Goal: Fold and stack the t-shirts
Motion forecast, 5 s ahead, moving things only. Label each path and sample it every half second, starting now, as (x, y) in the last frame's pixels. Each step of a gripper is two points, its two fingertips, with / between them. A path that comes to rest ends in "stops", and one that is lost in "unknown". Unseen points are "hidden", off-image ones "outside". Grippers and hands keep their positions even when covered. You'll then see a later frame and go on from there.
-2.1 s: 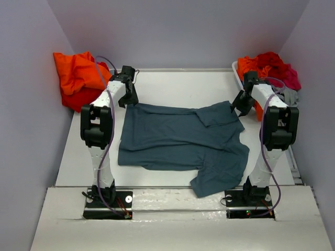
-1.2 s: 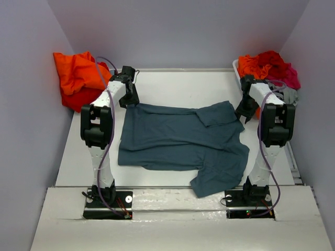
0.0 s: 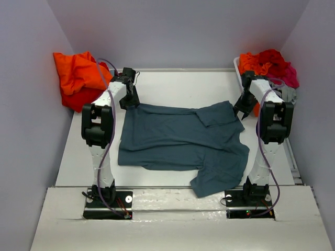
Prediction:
robot's left gripper: (127, 109)/(135, 107) (127, 109)/(135, 107) (127, 110)/(135, 108) (128, 110)/(136, 108) (128, 110)/(136, 108) (128, 110)/(136, 108) (129, 110)/(137, 108) (129, 103)/(137, 101) (124, 104)/(131, 102) (129, 105)/(131, 105) (128, 105)/(128, 105)
robot's right gripper: (236, 116)/(242, 119) (236, 117)/(241, 119) (235, 117)/(239, 119) (229, 118)/(234, 120) (227, 117)/(232, 120) (231, 119)/(231, 119) stops

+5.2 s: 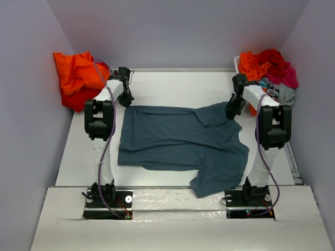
dark teal t-shirt: (187, 143) (187, 141) (187, 140) (188, 140) (189, 139) (190, 140) (190, 138) (185, 132) stops
robot's left gripper: (127, 107)/(127, 107) (125, 101)/(125, 101) (124, 104)/(124, 104) (124, 104)/(124, 104) (123, 104)/(123, 104) (123, 103)/(123, 103) (123, 103)/(123, 103) (122, 81)/(122, 81) stops
robot's right gripper: (228, 117)/(229, 117) (231, 101)/(231, 101) (230, 98)/(231, 99) (232, 98)/(232, 98) (233, 95)/(234, 95) (236, 93)/(236, 93) (236, 87)/(236, 88) (232, 81)/(233, 81) (230, 76)/(231, 76) (230, 72)/(230, 72) (229, 70)/(230, 70)

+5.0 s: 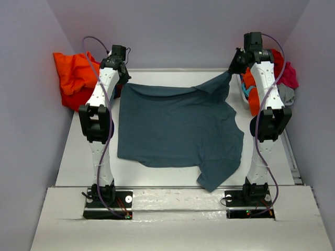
dark teal t-shirt: (183, 131) (183, 130) (183, 129) (183, 132) (183, 135) (184, 137) stops
robot's left gripper: (123, 83)/(123, 83) (123, 82)/(123, 82) (125, 78)/(125, 78) (124, 86)/(124, 86) (123, 96)/(123, 96) (124, 105)/(124, 105) (123, 108)/(123, 108) (123, 111)/(123, 111) (123, 111)/(123, 111) (120, 113)/(127, 110) (120, 109)/(127, 106)
robot's right gripper: (229, 70)/(230, 70) (228, 66)/(228, 66) (224, 66)/(224, 66) (222, 74)/(222, 74) (225, 92)/(226, 92) (226, 101)/(226, 101) (228, 109)/(228, 109) (234, 109)/(234, 109) (237, 114)/(237, 114) (233, 121)/(236, 122) (229, 117)/(233, 119)

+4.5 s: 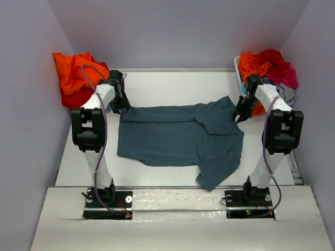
robot's left gripper: (120, 113)/(127, 110) (120, 109)/(127, 106) (125, 103)/(125, 103) (126, 109)/(126, 109) (128, 117)/(128, 117) (129, 115)/(129, 115) (128, 116)/(130, 116) (130, 112)/(135, 110) (130, 120)/(134, 119) (130, 124)/(133, 123) (133, 118)/(136, 117)
robot's right gripper: (233, 121)/(236, 122) (229, 117)/(233, 119) (221, 110)/(225, 112) (218, 112)/(222, 114) (216, 115)/(220, 117) (212, 119)/(216, 120) (206, 120)/(210, 122) (207, 127)/(211, 128) stops

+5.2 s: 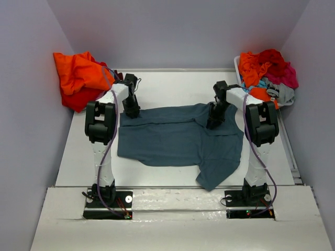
dark teal t-shirt: (185, 140) (184, 138) (184, 137) (184, 137) (184, 135) (183, 129) (182, 125) stops
robot's left gripper: (133, 118)/(137, 117) (135, 111)/(139, 110) (134, 111)/(139, 109) (133, 111)/(137, 110) (132, 111)/(136, 109) (131, 106)/(135, 104) (130, 103)/(137, 100) (128, 97)/(135, 95) (127, 99)/(135, 98) (127, 102)/(134, 100) (127, 106)/(135, 105)
robot's right gripper: (207, 127)/(210, 129) (207, 126)/(210, 127) (209, 106)/(213, 107) (213, 112)/(217, 114) (214, 112)/(218, 113) (213, 105)/(217, 106) (213, 101)/(217, 102) (214, 95)/(219, 97) (214, 109)/(216, 109) (213, 114)/(213, 114) (212, 114)/(212, 114)

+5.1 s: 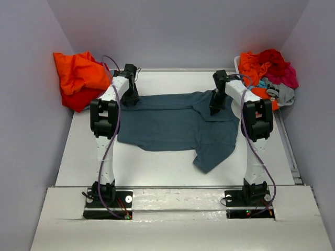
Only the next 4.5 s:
robot's left gripper: (127, 106)/(134, 104) (125, 106)/(133, 105) (122, 101)/(129, 99) (121, 105)/(128, 103) (123, 107)/(127, 106) (122, 107)/(126, 106) (123, 107)/(125, 106) (125, 98)/(125, 98) (126, 101)/(126, 101) (126, 106)/(126, 106)
robot's right gripper: (212, 114)/(212, 114) (211, 114)/(211, 114) (211, 114)/(211, 114) (211, 114)/(211, 114) (211, 115)/(211, 115) (211, 116)/(211, 116) (211, 116)/(211, 116) (211, 116)/(211, 116) (212, 119)/(212, 119) (211, 122)/(212, 122)

